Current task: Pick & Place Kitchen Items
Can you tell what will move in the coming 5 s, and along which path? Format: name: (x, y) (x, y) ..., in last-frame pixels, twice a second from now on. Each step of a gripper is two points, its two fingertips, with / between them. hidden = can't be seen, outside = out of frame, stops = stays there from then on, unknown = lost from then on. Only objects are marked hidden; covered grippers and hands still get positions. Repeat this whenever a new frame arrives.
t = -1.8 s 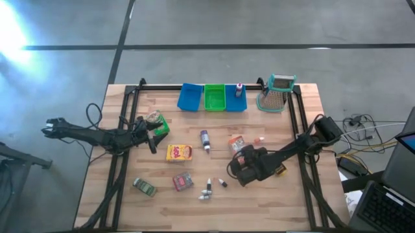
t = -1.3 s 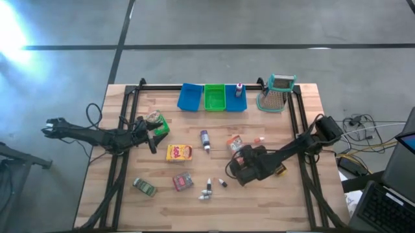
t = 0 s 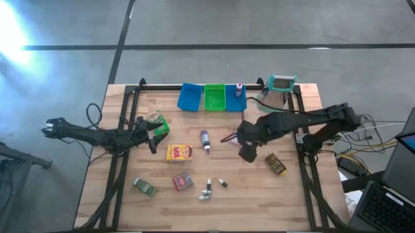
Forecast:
small orange and white box: (238, 140) (242, 148) (239, 150) (238, 150) hidden hidden hidden hidden hidden hidden hidden
robot's right gripper: (246, 148)/(252, 137) (246, 158)/(248, 146) (244, 160)/(245, 147) (244, 161)/(244, 148) (242, 161)/(242, 146) (240, 162)/(239, 146) (237, 162)/(236, 146) (235, 163)/(233, 147) (233, 162)/(232, 146) (230, 163)/(228, 147) (229, 163)/(228, 147)

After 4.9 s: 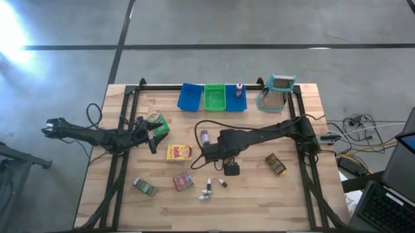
robot's left gripper: (163, 125)/(168, 135) (163, 125)/(168, 135) (163, 125)/(168, 135) (163, 124)/(168, 135) (162, 122)/(168, 130) (167, 127)/(170, 134) (177, 134)/(182, 144) (193, 145)/(198, 155) (197, 147)/(203, 158) (201, 153)/(207, 165) (203, 154)/(209, 165)
robot's right gripper: (229, 163)/(227, 147) (227, 160)/(229, 145) (219, 158)/(224, 144) (218, 156)/(223, 143) (218, 156)/(223, 143) (218, 157)/(224, 143) (218, 157)/(224, 143) (218, 157)/(224, 143) (216, 157)/(222, 142) (216, 154)/(221, 141) (218, 153)/(223, 138)

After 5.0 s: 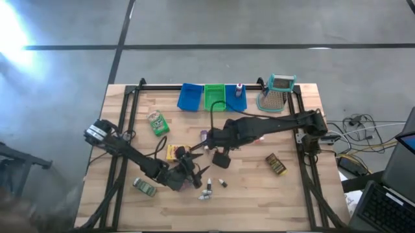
small orange and white box: (220, 152) (220, 152) (220, 152) (220, 152) (220, 152) (220, 152) (219, 152) (219, 152) (209, 137) (198, 121) (187, 95)
robot's left gripper: (203, 153)/(210, 165) (208, 151)/(215, 163) (208, 149)/(215, 160) (209, 151)/(217, 162) (211, 152)/(219, 162) (213, 149)/(222, 158) (214, 146)/(222, 154) (216, 146)/(221, 153) (214, 141)/(219, 147) (194, 115)/(200, 120) (184, 92)/(190, 95)
robot's right gripper: (218, 152)/(223, 137) (237, 134)/(243, 121) (257, 119)/(264, 106) (266, 123)/(273, 109) (270, 121)/(278, 109) (270, 120)/(277, 108) (270, 120)/(276, 109) (270, 121)/(276, 110) (269, 124)/(276, 112) (269, 127)/(273, 121) (268, 125)/(268, 125)

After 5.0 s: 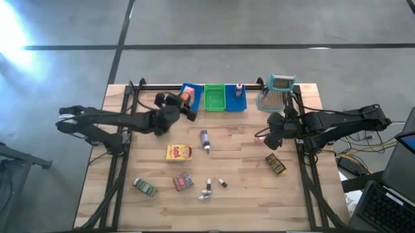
small orange and white box: (187, 95) (184, 85) (186, 84) (188, 85) (190, 86) (191, 86) (191, 87) (188, 87) stops
robot's left gripper: (184, 92)/(190, 95) (177, 82)/(184, 84) (182, 82)/(188, 83) (185, 83)/(191, 84) (186, 84)/(192, 85) (189, 84)/(195, 85) (186, 84)/(192, 84) (183, 85)/(189, 85) (183, 85)/(189, 85) (182, 85)/(191, 85) (181, 83)/(192, 84)

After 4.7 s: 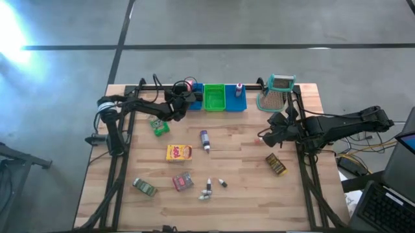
robot's left gripper: (182, 84)/(192, 85) (181, 81)/(192, 81) (183, 85)/(194, 90) (180, 117)/(184, 128) (177, 122)/(181, 134) (173, 125)/(176, 139) (173, 128)/(176, 141) (173, 130)/(176, 143) (178, 135)/(178, 148) (188, 137)/(186, 151) (173, 137)/(173, 151)
robot's right gripper: (268, 121)/(268, 121) (268, 121)/(268, 121) (267, 122)/(267, 122) (268, 123)/(268, 123) (269, 123)/(269, 123) (278, 126)/(278, 126) (291, 120)/(291, 120) stops

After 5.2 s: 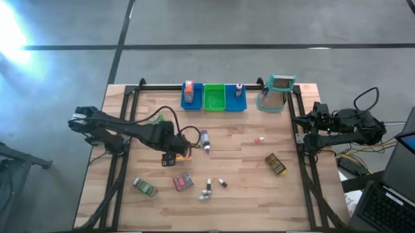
robot's left gripper: (171, 138)/(173, 152) (170, 140)/(171, 153) (171, 141)/(171, 155) (171, 141)/(170, 156) (172, 142)/(171, 158) (172, 144)/(171, 160) (171, 144)/(170, 160) (169, 143)/(169, 159) (170, 143)/(171, 159) stops

